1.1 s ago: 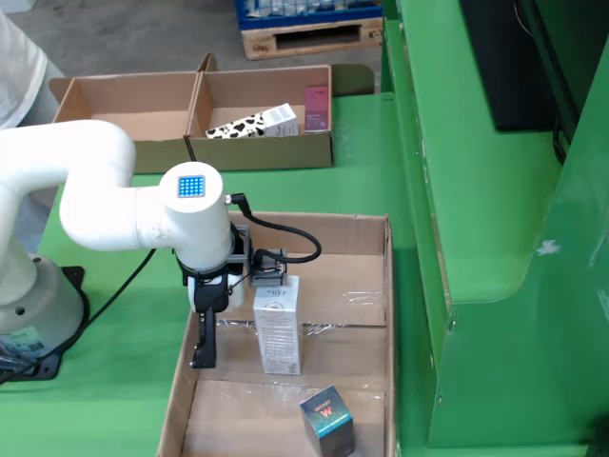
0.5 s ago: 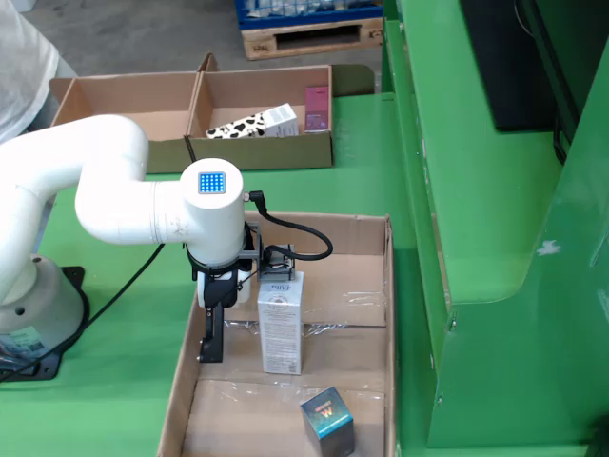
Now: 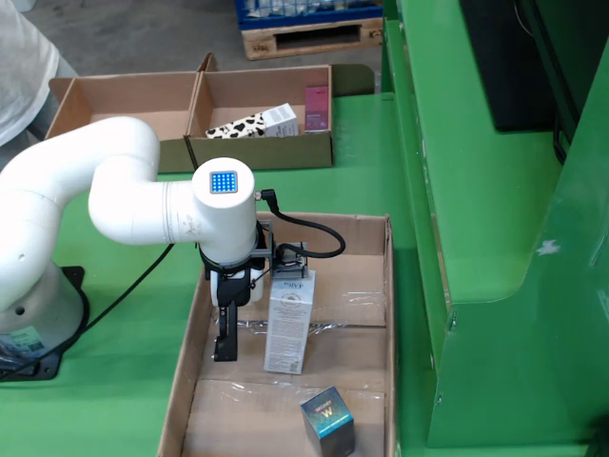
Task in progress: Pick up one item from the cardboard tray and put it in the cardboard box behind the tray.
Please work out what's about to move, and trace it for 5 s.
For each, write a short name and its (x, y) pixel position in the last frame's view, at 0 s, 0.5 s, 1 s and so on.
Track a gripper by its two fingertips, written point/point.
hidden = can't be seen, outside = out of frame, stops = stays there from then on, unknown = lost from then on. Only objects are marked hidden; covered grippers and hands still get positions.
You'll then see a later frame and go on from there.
robot's right gripper: (226, 264)/(218, 346) (242, 252)/(237, 337) (259, 231)/(258, 317) (259, 231)/(258, 317) (259, 231)/(258, 317) (259, 231)/(258, 317) (259, 231)/(258, 317) (259, 231)/(258, 317) (259, 231)/(258, 317) (267, 230)/(266, 316) (285, 226)/(286, 312)

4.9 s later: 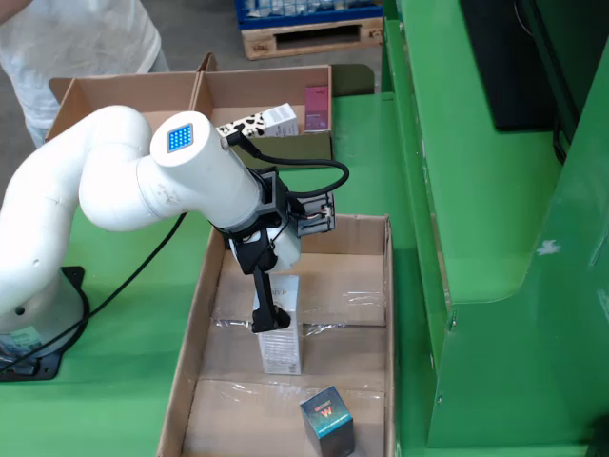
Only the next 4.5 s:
robot's right gripper: (285, 226)/(286, 312) (285, 226)/(286, 312) (285, 226)/(286, 312) (285, 226)/(286, 312) (284, 228)/(284, 315) (284, 228)/(284, 314) (284, 228)/(284, 314) (287, 238)/(288, 310) (291, 257)/(291, 301) (294, 263)/(294, 297)

